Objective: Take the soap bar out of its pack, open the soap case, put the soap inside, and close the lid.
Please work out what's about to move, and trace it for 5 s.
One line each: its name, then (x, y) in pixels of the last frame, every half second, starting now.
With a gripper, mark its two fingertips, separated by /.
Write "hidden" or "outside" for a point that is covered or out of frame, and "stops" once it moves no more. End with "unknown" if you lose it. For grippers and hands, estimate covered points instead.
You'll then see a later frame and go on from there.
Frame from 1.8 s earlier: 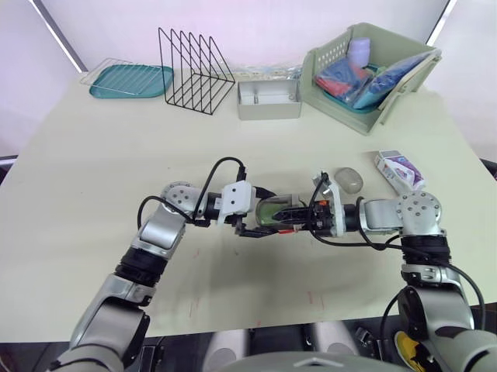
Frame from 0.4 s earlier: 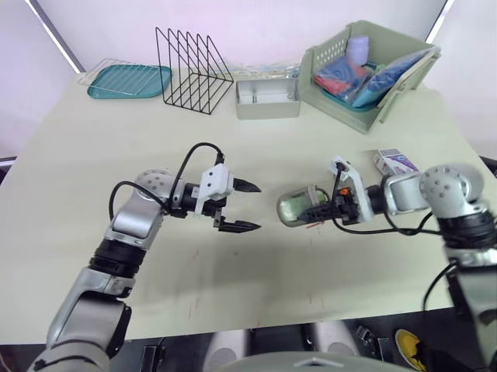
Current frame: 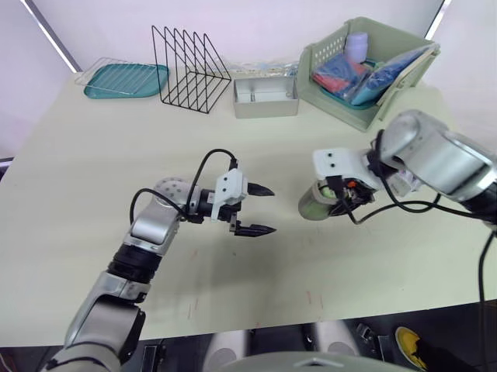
translucent grey soap case: (320, 200) (307, 212) (307, 211) (306, 210) (306, 209) (303, 209) (297, 210) (290, 212) (289, 214) (291, 216) (294, 218)
green soap bar: (320, 200) (307, 212) (308, 210) (307, 209) (307, 208) (304, 208) (297, 209) (290, 210) (288, 212) (290, 214) (293, 216)
left gripper: (275, 195)/(276, 230) (291, 185)/(294, 222) (308, 190)/(313, 221) (308, 193)/(313, 220) (308, 195)/(313, 220) (305, 198)/(310, 220) (297, 199)/(302, 221) (290, 201)/(294, 222) (288, 203)/(292, 224) (290, 205)/(294, 228) (292, 206)/(297, 229)
right gripper: (318, 194)/(326, 213) (304, 200)/(314, 219) (304, 198)/(314, 218) (303, 198)/(313, 217) (303, 197)/(313, 217) (311, 194)/(318, 216) (332, 190)/(332, 216) (352, 185)/(346, 216) (376, 184)/(364, 213) (401, 185)/(387, 209) (410, 180)/(392, 200)

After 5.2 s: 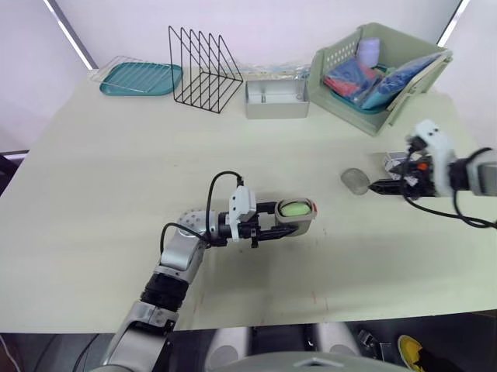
clear domed soap case lid: (355, 181) (353, 181) (353, 181) (351, 181) (339, 179) (311, 191) (302, 204) stops
right gripper: (388, 170)/(368, 187) (355, 170)/(343, 179) (349, 172)/(338, 184) (353, 174)/(344, 182) (341, 170)/(335, 183) (310, 175)/(313, 201) (299, 190)/(304, 215) (295, 194)/(300, 220) (295, 196)/(299, 221) (295, 195)/(299, 221) (299, 194)/(303, 219)

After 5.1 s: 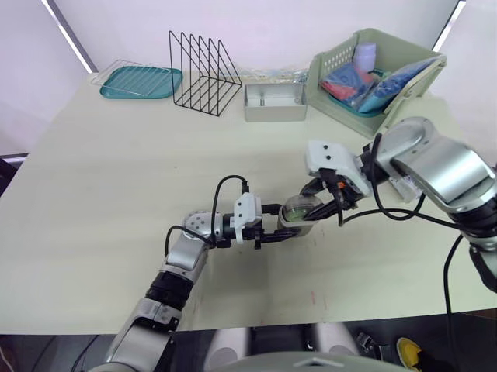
right gripper: (300, 194)/(304, 219) (297, 195)/(301, 220) (295, 195)/(299, 220) (296, 195)/(300, 225) (297, 196)/(302, 233) (307, 198)/(312, 229) (326, 207)/(328, 223) (340, 214)/(339, 218) (329, 209)/(329, 213) (323, 207)/(323, 210) (320, 208)/(320, 211)

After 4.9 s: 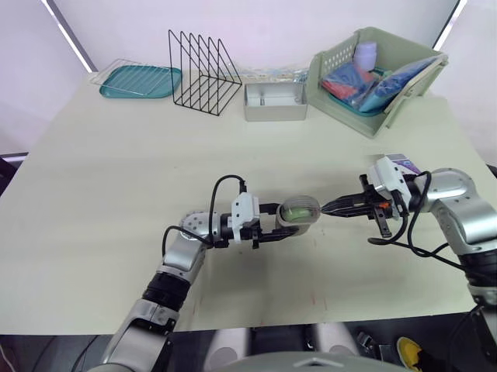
right gripper: (321, 208)/(321, 212) (319, 208)/(319, 211) (319, 208)/(319, 211) (320, 209)/(320, 212) (319, 209)/(319, 212) (317, 208)/(317, 212) (316, 204)/(316, 207) (307, 190)/(307, 193) (300, 200)/(300, 203) stops

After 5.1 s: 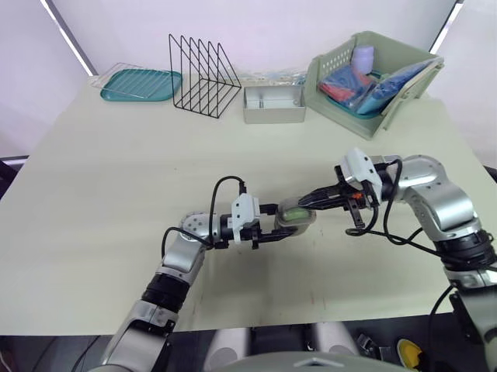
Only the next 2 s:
translucent grey soap case: (294, 219) (290, 223) (287, 226) (288, 236) (288, 234)
green soap bar: (294, 218) (291, 221) (288, 225) (289, 236) (290, 234)
clear domed soap case lid: (296, 210) (291, 208) (287, 205) stops
left gripper: (294, 208)/(297, 230) (291, 212)/(295, 230) (289, 217)/(292, 230) (291, 231)/(295, 230) (296, 230)/(300, 227)
right gripper: (297, 202)/(298, 205) (306, 200)/(309, 221) (314, 199)/(321, 238) (315, 202)/(323, 244) (314, 202)/(321, 245)

